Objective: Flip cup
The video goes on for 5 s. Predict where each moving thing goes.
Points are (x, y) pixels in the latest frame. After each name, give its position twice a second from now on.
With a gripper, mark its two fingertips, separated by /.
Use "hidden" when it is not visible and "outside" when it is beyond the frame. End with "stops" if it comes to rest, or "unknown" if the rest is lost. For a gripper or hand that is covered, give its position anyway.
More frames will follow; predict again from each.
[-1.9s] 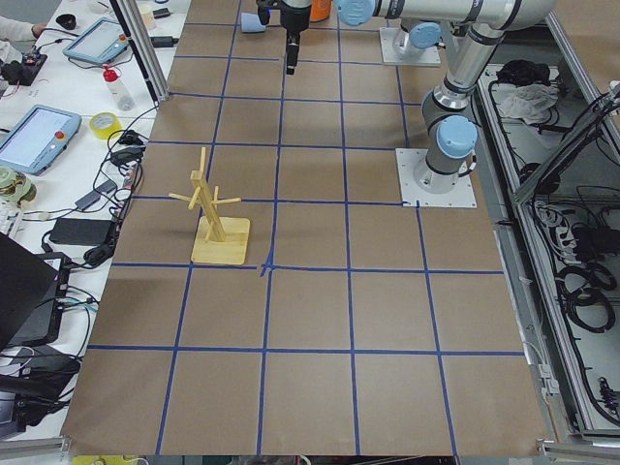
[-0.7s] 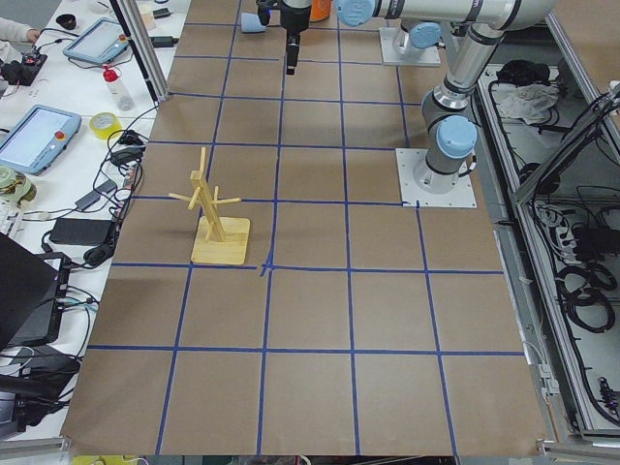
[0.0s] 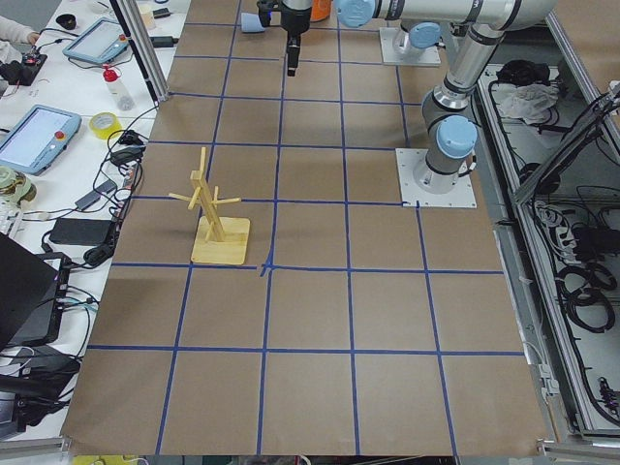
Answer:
light blue cup: (253, 22) (253, 22) (253, 22) (253, 22) (252, 21) (250, 20) (251, 34) (253, 65) (261, 90) (268, 98) (272, 103)
robot's right gripper: outside outside (258, 11)/outside (255, 23)/(258, 11) (256, 33)/(258, 22) (255, 31)/(256, 22) (254, 40)/(250, 32) (266, 73)/(253, 66) (275, 96)/(257, 93) (279, 101)/(262, 101) (282, 104)/(264, 104)

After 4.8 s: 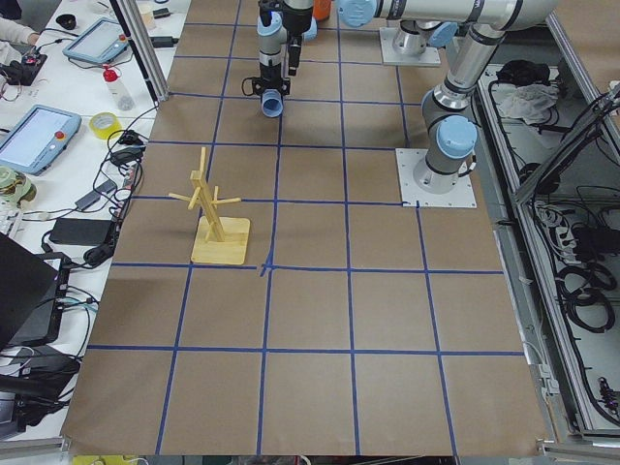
robot's left gripper: (292, 76)/(292, 56) (292, 76)/(292, 56) (292, 76)/(292, 56) (292, 73)/(292, 52) (287, 72)/(286, 47) (271, 81)/(270, 52) (270, 101)/(270, 75) (267, 109)/(265, 84) (267, 111)/(266, 87) (271, 107)/(269, 85) (273, 104)/(271, 87)
robot's right gripper: (281, 104)/(264, 103) (283, 102)/(262, 101) (286, 74)/(263, 73) (291, 26)/(269, 22) outside outside outside stops

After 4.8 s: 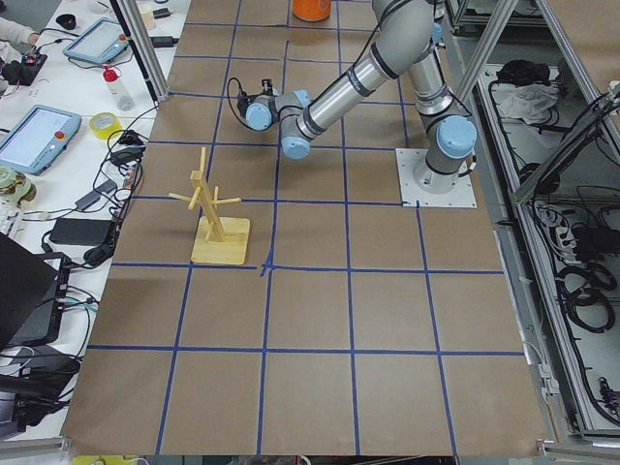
light blue cup: (272, 103) (265, 97) (258, 92) (250, 100) (240, 120) (233, 138) (228, 152) stops
robot's left gripper: (272, 105)/(270, 85) (272, 96)/(271, 91) (267, 87)/(266, 86) (256, 84)/(255, 83) (245, 110)/(245, 109) (231, 132)/(231, 131) (231, 142)/(231, 141) (233, 146)/(233, 144) (233, 144)/(233, 129) (244, 112)/(246, 95) (268, 80)/(271, 62)

